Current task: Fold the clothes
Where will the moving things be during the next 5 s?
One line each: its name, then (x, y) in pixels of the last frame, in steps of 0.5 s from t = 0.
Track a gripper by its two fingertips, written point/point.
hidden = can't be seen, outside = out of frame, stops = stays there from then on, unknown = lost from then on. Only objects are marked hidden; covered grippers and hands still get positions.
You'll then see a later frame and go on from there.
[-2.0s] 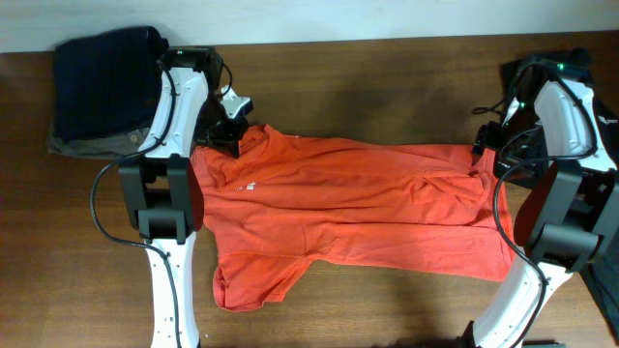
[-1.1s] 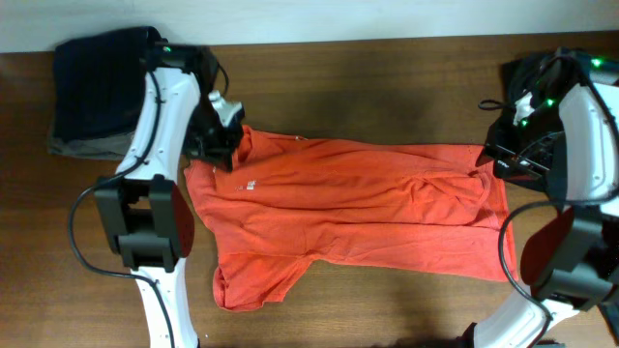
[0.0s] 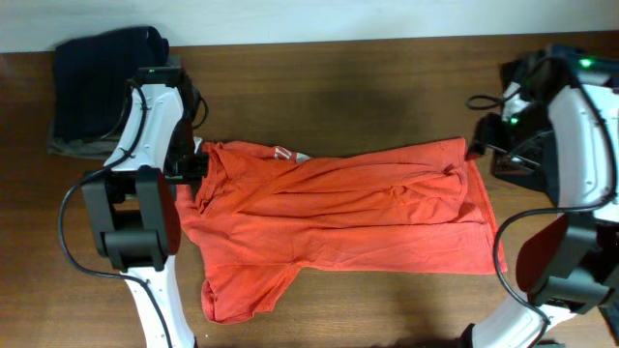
robot's left gripper: (179, 201)/(195, 201) (226, 170)/(241, 170) (211, 177)/(239, 175) (211, 179)/(240, 176) (212, 177)/(240, 174) (215, 167)/(241, 165) (211, 151)/(236, 149) (213, 152)/(231, 150) (222, 154)/(222, 154) (210, 182)/(210, 182) (205, 203)/(205, 203)
robot's right gripper: (463, 158)/(492, 169) (399, 149)/(425, 153) (340, 173)/(370, 161) (353, 174)/(365, 169) (371, 185)/(374, 184) (361, 199)/(383, 195) (357, 195)/(382, 192) (357, 196)/(383, 193) (357, 196)/(382, 193) (360, 201)/(384, 198) (384, 193)/(409, 194)

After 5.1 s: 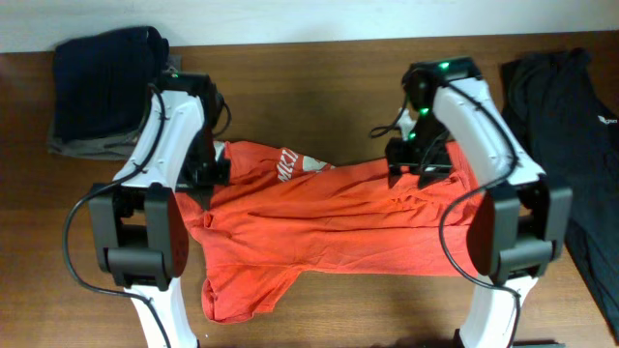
red T-shirt: (330, 219) (330, 220) (331, 220) (331, 220) (331, 220) (331, 220) (323, 203) (317, 188) stops
robot's left gripper: (207, 209)/(207, 209) (189, 235)/(195, 235) (201, 204)/(207, 203) (250, 180)/(254, 180) (257, 177)/(259, 177) (253, 168)/(255, 168) (226, 141)/(228, 141) (227, 132)/(229, 132) (211, 101)/(222, 99) (220, 143)/(220, 143) (226, 158)/(226, 158)
robot's right gripper: (391, 186)/(418, 188) (409, 176)/(441, 178) (417, 149)/(435, 150) (419, 144)/(425, 144) (439, 161)/(439, 161) (442, 158)/(442, 158) (461, 138)/(461, 138) (475, 129)/(475, 129) (495, 93)/(499, 94) (440, 134)/(440, 134) (434, 153)/(434, 153)

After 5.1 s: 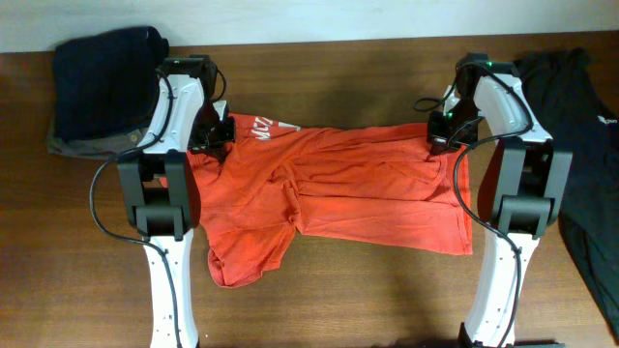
red T-shirt: (315, 187) (313, 183) (310, 179) stops
robot's left gripper: (225, 158)/(225, 158) (222, 153)/(222, 153) (215, 139)/(220, 138) (181, 92)/(226, 88) (155, 71)/(213, 64) (146, 221)/(204, 209) (188, 263)/(232, 251) (200, 266)/(239, 246) (204, 266)/(241, 244) (205, 272)/(240, 250) (205, 272)/(240, 250)
robot's right gripper: (435, 153)/(435, 153) (461, 151)/(461, 151) (472, 145)/(479, 147) (492, 84)/(518, 95) (503, 92)/(561, 108) (469, 177)/(521, 196) (443, 214)/(487, 235) (438, 223)/(480, 245) (439, 213)/(479, 237) (440, 210)/(479, 236) (448, 216)/(479, 244)

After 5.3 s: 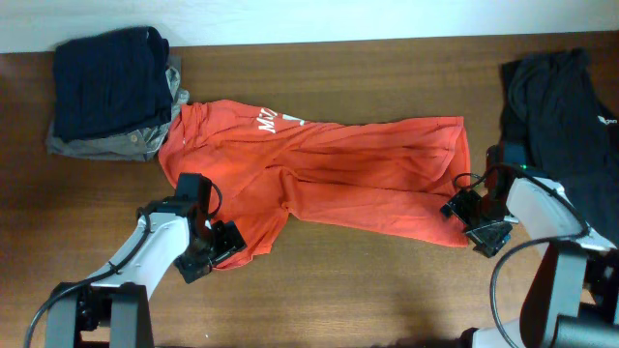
red T-shirt: (308, 176) (308, 176) (308, 178) (314, 185) (316, 181) (320, 171) (321, 160) stops
robot's left gripper: (205, 272)/(240, 250) (205, 271)/(239, 250) (225, 262)/(227, 261) (222, 270)/(222, 270) (212, 220)/(212, 220) (214, 161)/(214, 161) (209, 129)/(209, 129) (198, 126)/(214, 118) (193, 147)/(221, 139) (235, 186)/(261, 172) (241, 189)/(265, 174)
robot's right gripper: (447, 221)/(475, 248) (452, 227)/(465, 240) (456, 231)/(461, 236) (472, 251)/(472, 252) (484, 220)/(484, 221) (485, 199)/(486, 199) (485, 179)/(485, 179) (473, 160)/(487, 175) (464, 138)/(494, 159) (442, 142)/(479, 163) (441, 144)/(478, 165)

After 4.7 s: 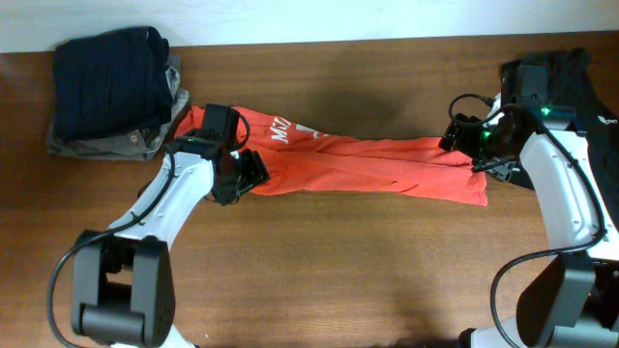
robot's left gripper: (239, 191)/(264, 176) (242, 186)/(262, 173) (242, 167)/(242, 167) (236, 130)/(240, 127) (220, 143)/(248, 129) (220, 157)/(251, 143) (219, 163)/(253, 148) (218, 164)/(254, 148) (217, 164)/(254, 148) (215, 164)/(252, 148) (212, 163)/(249, 147)
robot's right gripper: (441, 143)/(478, 164) (441, 144)/(478, 166) (440, 146)/(478, 168) (439, 157)/(479, 179) (434, 178)/(473, 200) (425, 175)/(453, 198) (434, 171)/(455, 195) (433, 171)/(450, 193) (441, 172)/(457, 193) (448, 172)/(460, 189) (452, 170)/(458, 177)

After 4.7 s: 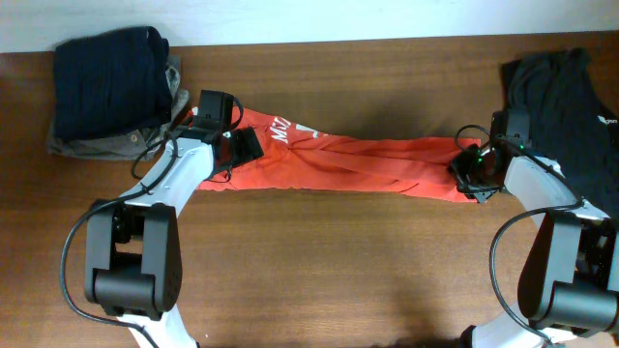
red T-shirt: (319, 159) (319, 159) (318, 159) (317, 159) (317, 159) (317, 159) (312, 160) (307, 162) (302, 163) stops
robot's left gripper: (215, 164)/(252, 148) (205, 159)/(243, 143) (197, 143)/(234, 127) (191, 140)/(232, 128) (232, 111)/(256, 110) (288, 148)/(288, 148) (259, 148)/(259, 148) (238, 147)/(238, 147) (226, 165)/(226, 165) (201, 159)/(244, 149) (210, 169)/(253, 162)
robot's right gripper: (450, 171)/(458, 182) (458, 168)/(460, 170) (462, 147)/(471, 158) (469, 150)/(496, 170) (479, 118)/(481, 119) (408, 162)/(408, 162) (418, 172)/(418, 173) (459, 167)/(460, 167) (480, 157)/(482, 158) (468, 136)/(509, 148) (473, 146)/(504, 159)

